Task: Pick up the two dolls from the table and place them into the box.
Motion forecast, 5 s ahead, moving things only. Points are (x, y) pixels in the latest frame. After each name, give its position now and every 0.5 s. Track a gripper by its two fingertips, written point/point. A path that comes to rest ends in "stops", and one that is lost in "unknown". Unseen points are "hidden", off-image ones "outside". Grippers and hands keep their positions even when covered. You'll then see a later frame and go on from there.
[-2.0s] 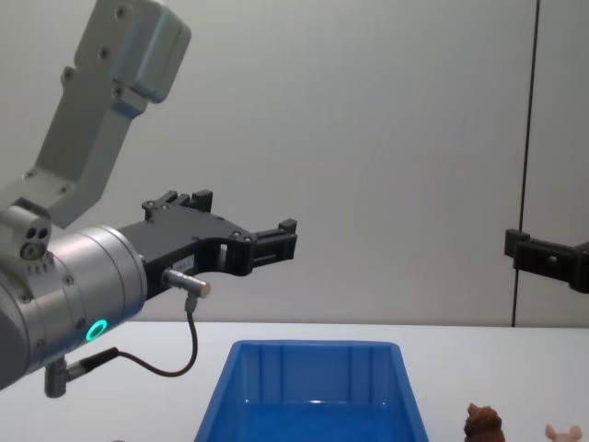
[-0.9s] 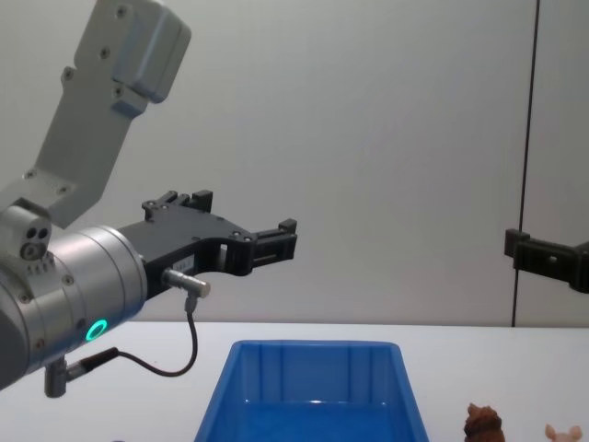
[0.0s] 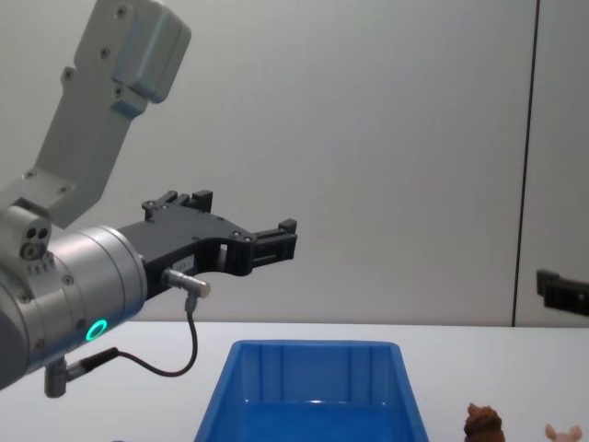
pink toy pig: (564, 436) (564, 436) (564, 436) (564, 436) (564, 436) (564, 434) (567, 412) (559, 349) (497, 323) (390, 326) (339, 429)
right gripper: (544, 280)/(587, 258) (565, 354)/(587, 332) (573, 411)/(587, 388) outside outside outside outside (540, 376)/(568, 368) (471, 346)/(502, 337) (367, 352)/(397, 341) (306, 377)/(365, 351)

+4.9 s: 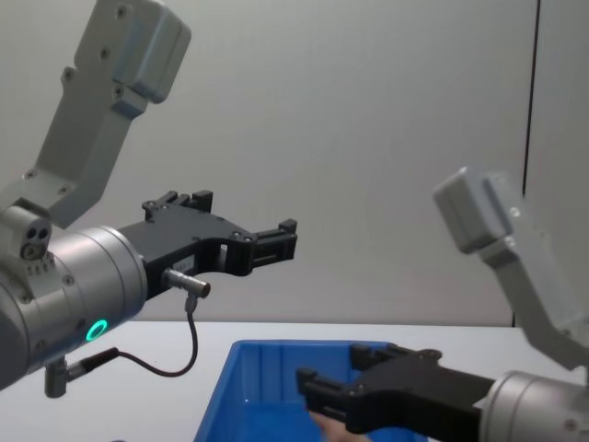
pink toy pig: (339, 427) (341, 437) (344, 437) (345, 436) (345, 436) (345, 436) (345, 436) (345, 436) (346, 436) (353, 436) (368, 437)
brown toy lion: hidden hidden (484, 426) (484, 426) (484, 426) (484, 426) (469, 426) (469, 398) (436, 345) (329, 403) (320, 432)
right gripper: (304, 378)/(358, 354) (317, 369)/(395, 341) (405, 346)/(488, 324) (462, 367)/(550, 344) (460, 422)/(549, 397) outside outside (465, 425)/(498, 419) (441, 355)/(476, 343) (377, 337)/(425, 321) (356, 334)/(428, 312)

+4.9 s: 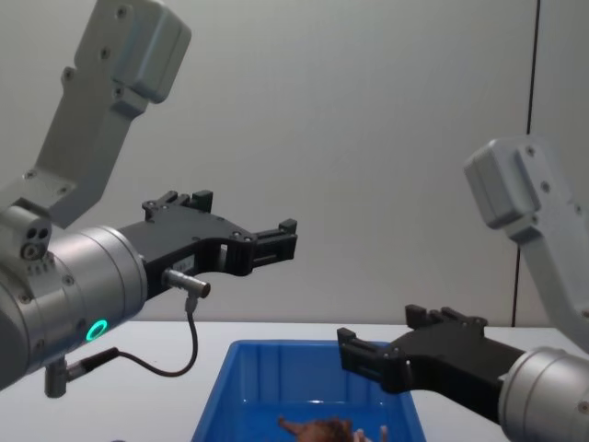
left gripper: (289, 227)/(204, 198) (289, 227)/(204, 198) (289, 227)/(204, 198) (248, 256)/(162, 230) (205, 294)/(120, 271) (160, 345)/(78, 326) (147, 389)/(70, 371) (145, 413)/(74, 396) (150, 423)/(84, 408) (156, 434)/(95, 420) (147, 440)/(109, 436)
right gripper: (345, 337)/(414, 314) (398, 322)/(484, 302) (477, 320)/(570, 307) (496, 321)/(582, 308) (509, 321)/(587, 308) stops

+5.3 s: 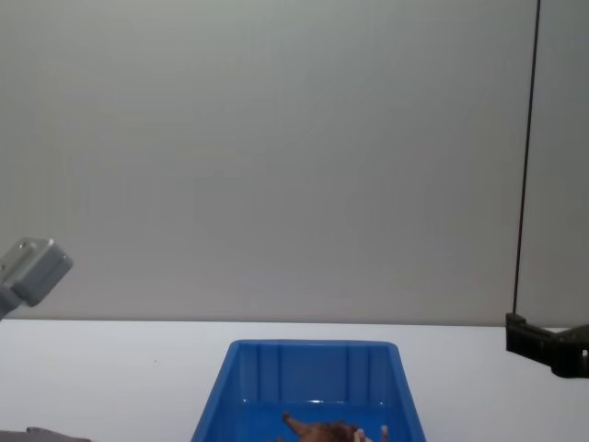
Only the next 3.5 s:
round blue toy: hidden (128, 412) (165, 342) (236, 271) (288, 235) (308, 221) hidden hidden
left gripper: (138, 440)/(111, 440) (148, 409)/(116, 400) (185, 327)/(160, 317) (252, 255)/(229, 247) (302, 218)/(279, 211) (322, 204)/(298, 196) (335, 203)/(301, 191) (349, 207)/(299, 186)

